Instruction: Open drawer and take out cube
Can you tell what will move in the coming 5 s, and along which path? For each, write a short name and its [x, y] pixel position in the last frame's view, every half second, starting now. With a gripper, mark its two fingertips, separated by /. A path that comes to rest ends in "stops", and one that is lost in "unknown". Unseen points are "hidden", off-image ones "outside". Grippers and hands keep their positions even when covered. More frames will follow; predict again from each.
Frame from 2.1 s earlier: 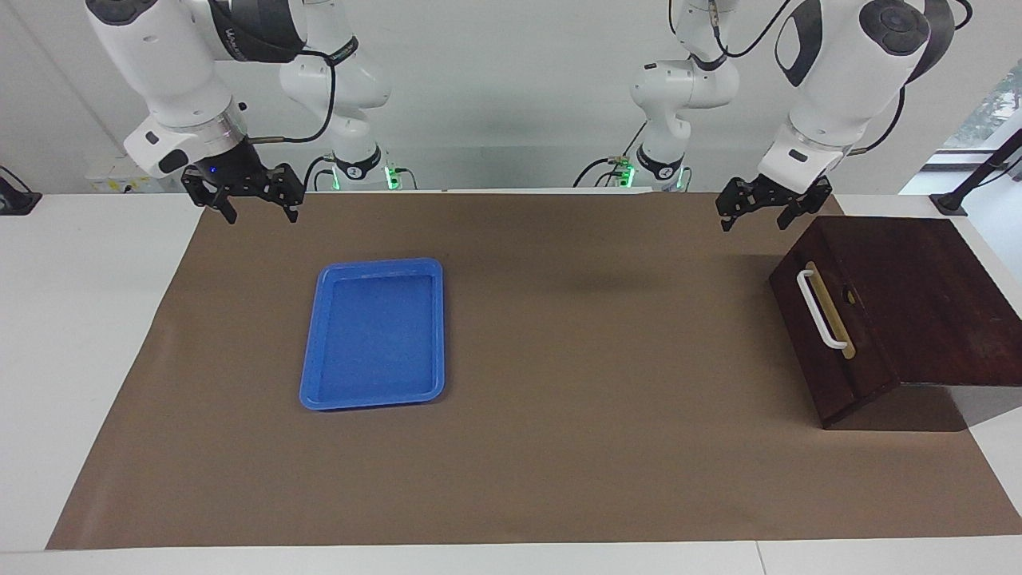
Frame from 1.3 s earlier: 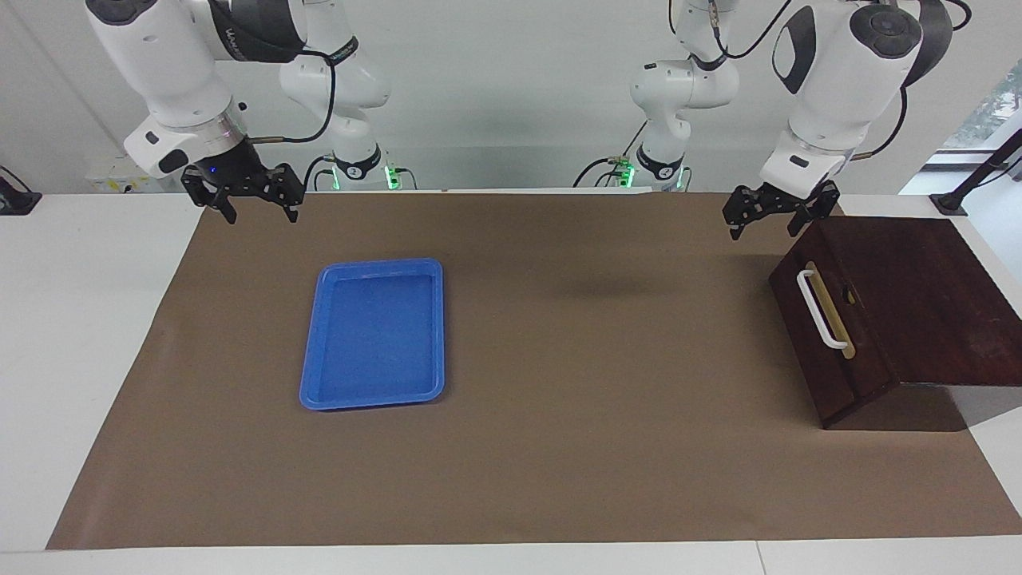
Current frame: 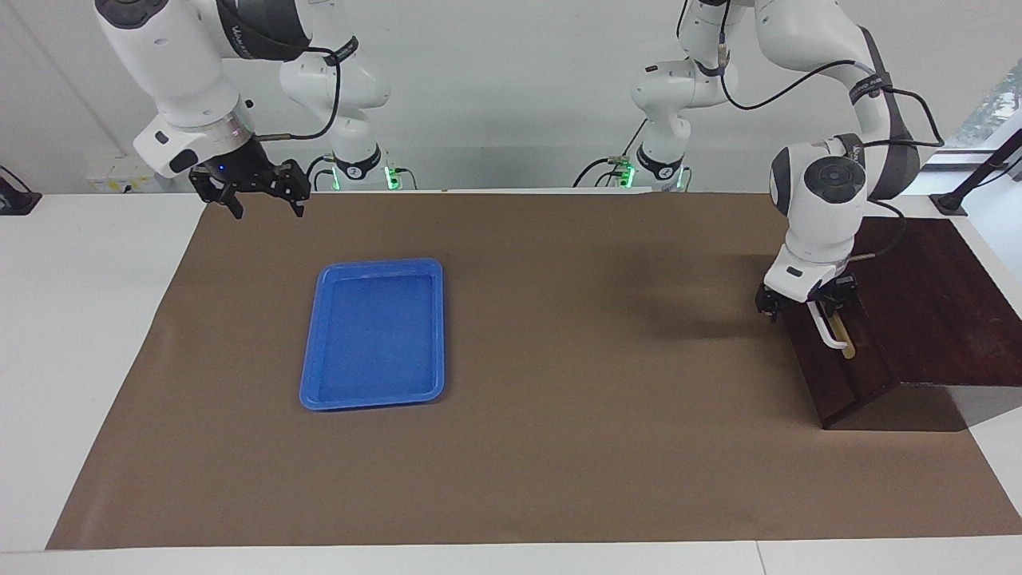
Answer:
yellow cube: hidden hidden [821, 297] [804, 296] [789, 295] stops
wooden drawer with white handle: [885, 319] [882, 319] [853, 319] [833, 319] [819, 318] stops
robot's left gripper: [776, 319]/[828, 313] [769, 320]/[820, 315] [735, 321]/[786, 321] [705, 319]/[756, 320] [696, 306]/[747, 306] [724, 270]/[776, 262] [813, 264]/[840, 235] [811, 276]/[809, 238] [809, 292]/[797, 253] [815, 305]/[800, 266] [813, 309]/[796, 270]
robot's right gripper: [242, 214]/[298, 212] [244, 213]/[301, 211] [245, 213]/[301, 211] [256, 215]/[309, 216] [261, 214]/[313, 217] [260, 214]/[312, 217] [260, 214]/[312, 217] [261, 214]/[313, 218] [263, 213]/[314, 219] [265, 213]/[315, 219] [301, 212]/[341, 228]

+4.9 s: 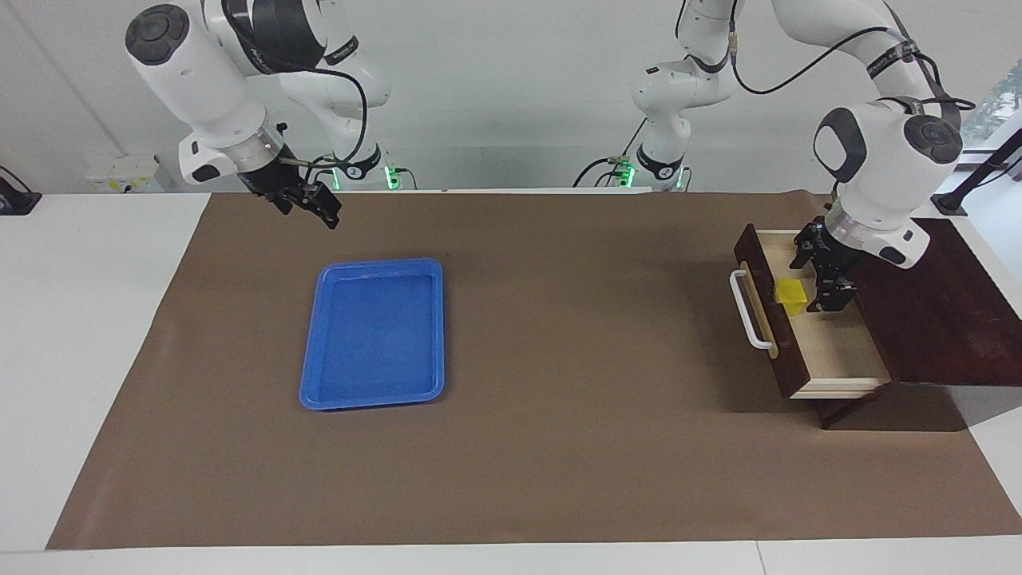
yellow cube: [789, 295] [789, 295] [790, 291] [780, 281] [709, 276] [614, 272] [581, 269] [569, 267] stops
robot's left gripper: [814, 309]/[797, 269] [805, 309]/[791, 273] [800, 304]/[791, 282] [822, 286]/[813, 262] [726, 288]/[716, 263] [610, 284]/[605, 260] [583, 279]/[579, 255] stops
robot's right gripper: [291, 211]/[334, 225] [335, 217]/[364, 243] [339, 217]/[365, 245] [339, 217]/[365, 245] [370, 219]/[386, 253] [462, 239]/[468, 281] [504, 244]/[509, 286] [533, 252]/[541, 293] [546, 244]/[557, 284] [551, 241]/[564, 280] [557, 253]/[563, 277]

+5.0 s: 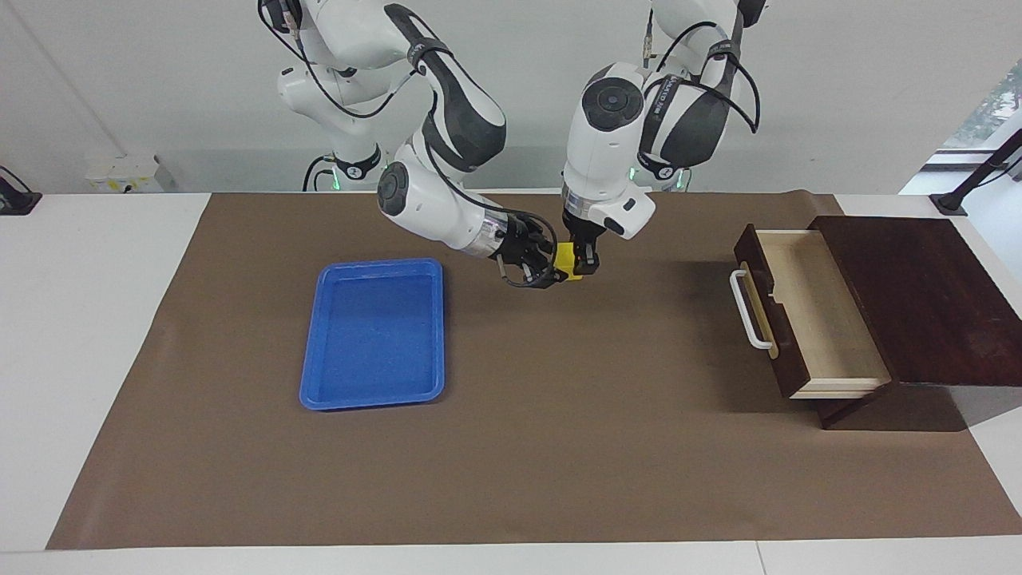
yellow cube: [565, 262] [565, 262] [565, 262] [568, 260] [562, 263] [491, 290] [405, 323] [369, 334] [347, 343] [343, 350] [342, 351]
wooden drawer with white handle: [819, 318] [819, 318] [819, 318] [819, 318] [819, 318] [819, 318] [824, 316] [860, 318] [885, 319] stops
robot's left gripper: [580, 273]/[575, 249] [580, 273]/[575, 249] [580, 273]/[575, 249] [604, 283]/[595, 241] [697, 312]/[688, 268] [738, 319]/[732, 278] [768, 326]/[762, 285] [831, 327]/[820, 287] [839, 325]/[830, 285] [768, 300]/[769, 261] [733, 240]/[766, 215]
robot's right gripper: [556, 252]/[564, 277] [557, 253]/[564, 277] [557, 253]/[563, 277] [557, 253]/[564, 276] [552, 256]/[558, 279] [484, 281]/[487, 307] [400, 315]/[402, 339] [356, 330]/[358, 354] [339, 337]/[338, 361] [338, 345]/[339, 367] [335, 338]/[337, 373]

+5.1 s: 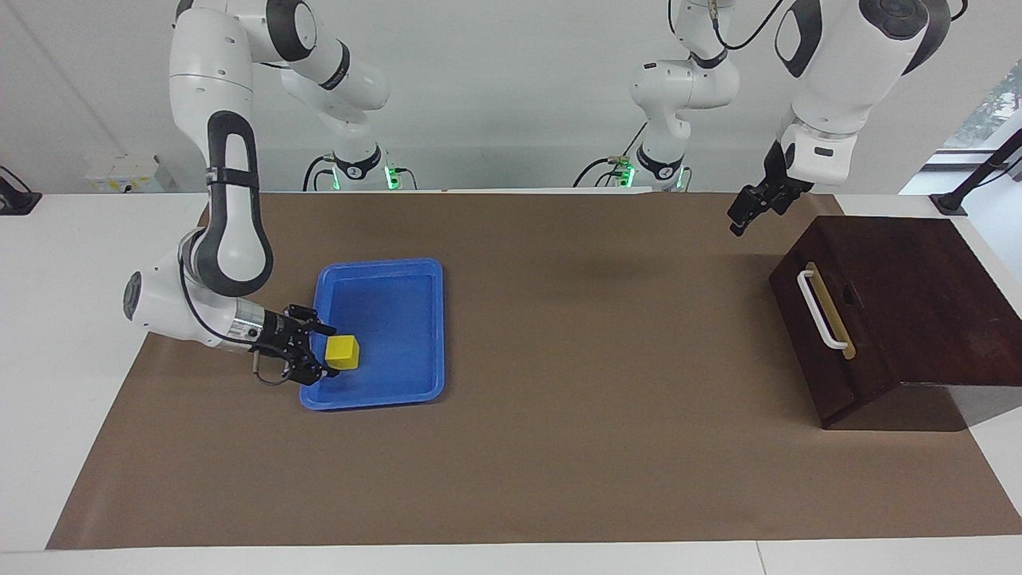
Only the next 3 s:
robot's left gripper: [738, 233]/[775, 212] [755, 222]/[803, 216] [736, 217]/[788, 217] stops
robot's right gripper: [334, 336]/[337, 373] [296, 311]/[314, 344] [248, 251]/[298, 258] [253, 201]/[310, 199] [236, 214]/[292, 214] stops

